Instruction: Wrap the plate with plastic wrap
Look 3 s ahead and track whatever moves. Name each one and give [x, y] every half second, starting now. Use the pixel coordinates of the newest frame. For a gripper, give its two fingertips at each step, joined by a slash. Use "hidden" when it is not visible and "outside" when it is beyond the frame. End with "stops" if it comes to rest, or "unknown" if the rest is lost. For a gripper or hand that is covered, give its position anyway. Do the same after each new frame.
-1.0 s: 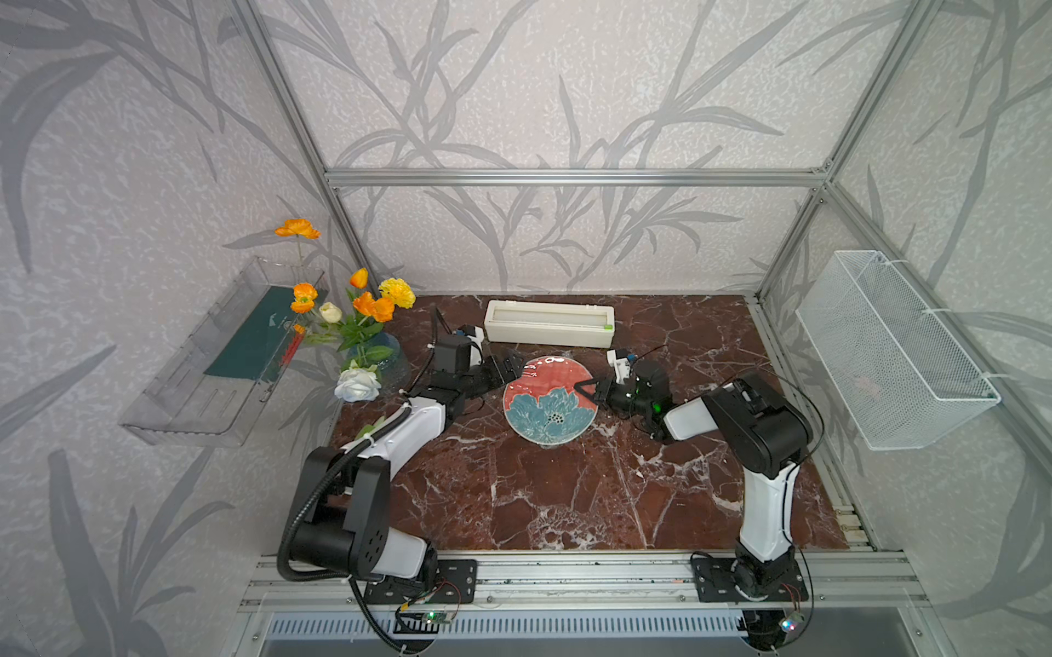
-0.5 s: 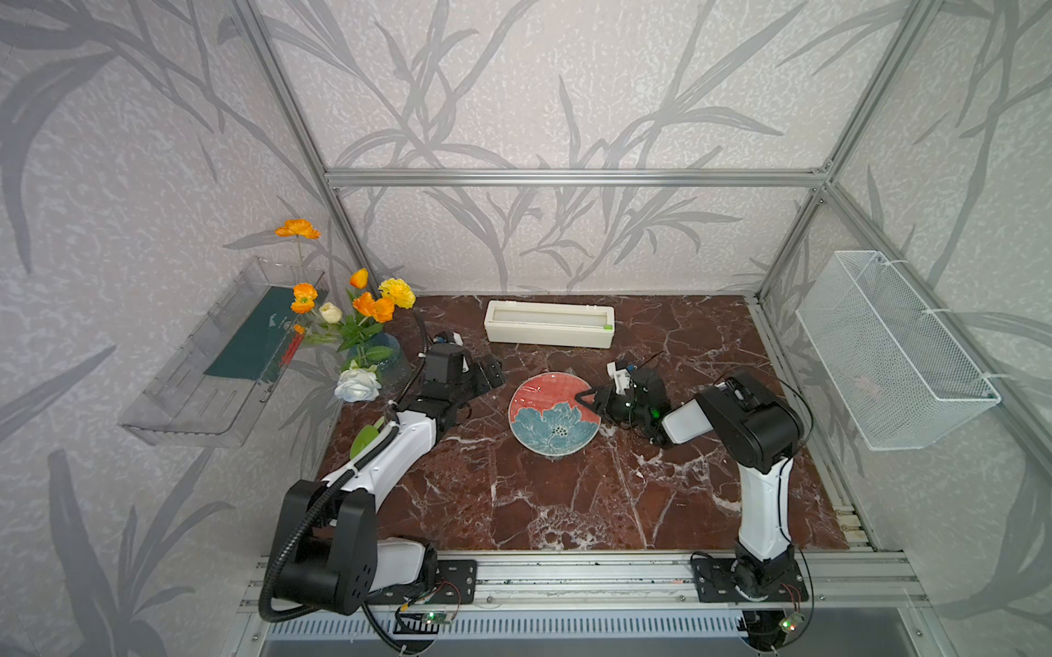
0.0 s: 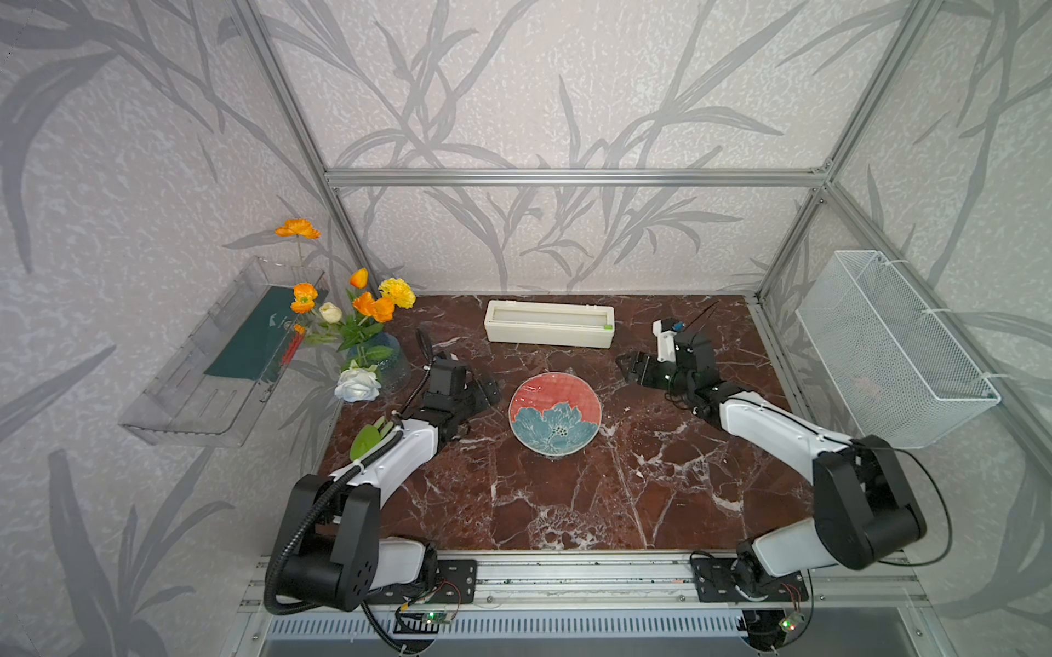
robot's left gripper: [463, 402]/[496, 384] [472, 417]/[504, 402] [475, 415]/[507, 400] [462, 369]/[499, 357] [407, 388]/[449, 381] stops
robot's right gripper: [617, 360]/[642, 366] [670, 408]/[705, 397] [679, 386]/[719, 382] stops

